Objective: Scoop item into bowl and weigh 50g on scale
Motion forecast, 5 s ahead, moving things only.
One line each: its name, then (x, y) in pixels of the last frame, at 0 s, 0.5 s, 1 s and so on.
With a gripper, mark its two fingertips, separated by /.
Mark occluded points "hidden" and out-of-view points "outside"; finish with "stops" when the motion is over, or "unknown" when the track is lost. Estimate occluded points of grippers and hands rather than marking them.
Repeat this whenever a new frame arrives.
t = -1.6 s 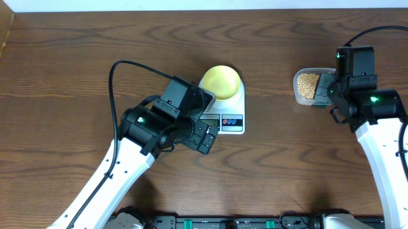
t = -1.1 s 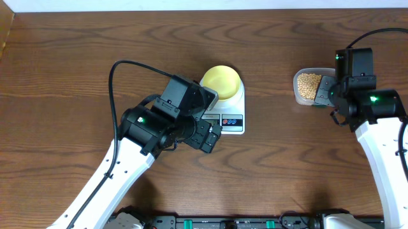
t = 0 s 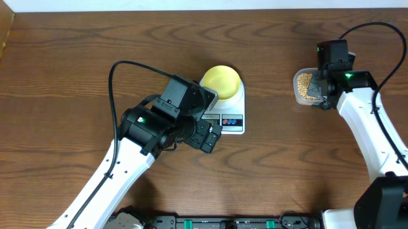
green plastic scoop: hidden hidden hidden hidden (324, 92) (326, 92) (330, 88) (332, 77) (333, 66) (301, 66) (260, 70)
robot's right gripper: (329, 89)/(329, 89) (329, 92)/(329, 92) (319, 91)/(319, 91) (318, 90)/(318, 90) (321, 89)/(321, 89) (329, 93)/(329, 93) (338, 89)/(338, 89) (345, 81)/(345, 81) (346, 72)/(346, 72) (321, 69)/(321, 69) (274, 72)/(274, 72)

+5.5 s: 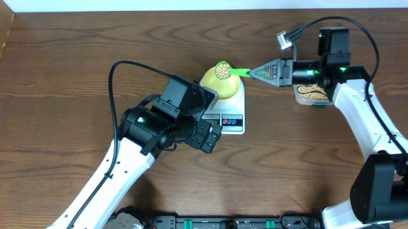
green plastic scoop: (237, 72) (231, 78) (228, 79) (227, 76) (227, 72) (229, 69) hidden hidden hidden hidden (325, 91)
robot's right gripper: (251, 73)/(251, 73) (242, 79)/(242, 79) (235, 81)/(235, 81) (234, 78)/(234, 78) (232, 78)/(232, 78) (234, 75)/(234, 75) (272, 53)/(272, 53) (314, 70)/(314, 70) (324, 81)/(324, 81) (327, 85)/(327, 85) (324, 89)/(324, 89)

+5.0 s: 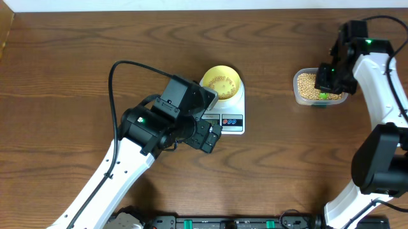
green plastic scoop: (325, 91) (327, 90) (329, 88) (328, 88) (327, 89) (325, 90) (327, 87) (325, 79) (314, 70) (295, 61) (247, 59)
robot's right gripper: (324, 89)/(324, 89) (331, 90)/(331, 90) (341, 87)/(341, 87) (336, 90)/(336, 90) (334, 90)/(334, 90) (331, 90)/(331, 90) (333, 87)/(333, 87) (339, 84)/(339, 84) (337, 74)/(337, 74) (301, 63)/(301, 63) (255, 58)/(255, 58)

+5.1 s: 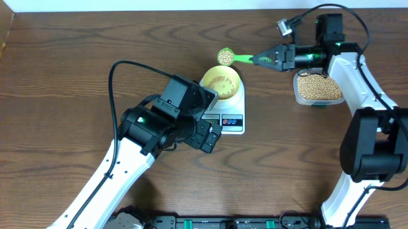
green plastic scoop: (241, 59) (228, 70) (229, 72) (229, 75) (228, 74) (226, 72) (227, 69) (231, 63) (256, 68) (288, 78) (321, 87)
robot's right gripper: (252, 60)/(252, 60) (240, 71)/(240, 71) (243, 80)/(243, 80) (236, 74)/(236, 74) (233, 77)/(233, 77) (234, 72)/(234, 72) (233, 72)/(233, 72) (234, 69)/(234, 69) (300, 50)/(300, 50) (332, 66)/(332, 66) (329, 82)/(329, 82)

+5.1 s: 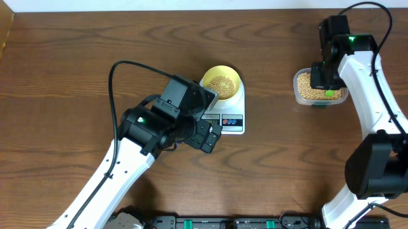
green plastic scoop: (330, 89) (328, 89) (326, 89) (325, 88) (325, 87) (325, 86) (324, 87) (324, 88) (328, 86) (329, 81) (329, 74)
robot's right gripper: (329, 85)/(329, 85) (317, 89)/(317, 89) (325, 89)/(325, 89) (331, 87)/(331, 87) (327, 86)/(327, 86) (334, 85)/(334, 85) (327, 89)/(327, 89) (333, 89)/(333, 89) (338, 88)/(338, 88) (342, 84)/(342, 84) (341, 78)/(341, 78)

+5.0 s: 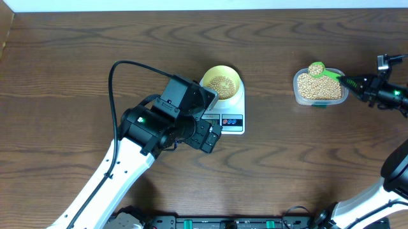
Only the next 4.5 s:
green plastic scoop: (329, 74) (277, 66) (247, 64) (234, 68) (229, 78) (230, 77) (230, 78) (231, 75) (231, 74) (232, 70)
robot's right gripper: (341, 78)/(341, 78) (291, 69)/(291, 69) (251, 64)/(251, 64) (248, 68)/(248, 68) (241, 77)/(241, 77) (241, 75)/(241, 75) (238, 77)/(238, 77) (238, 74)/(238, 74) stops

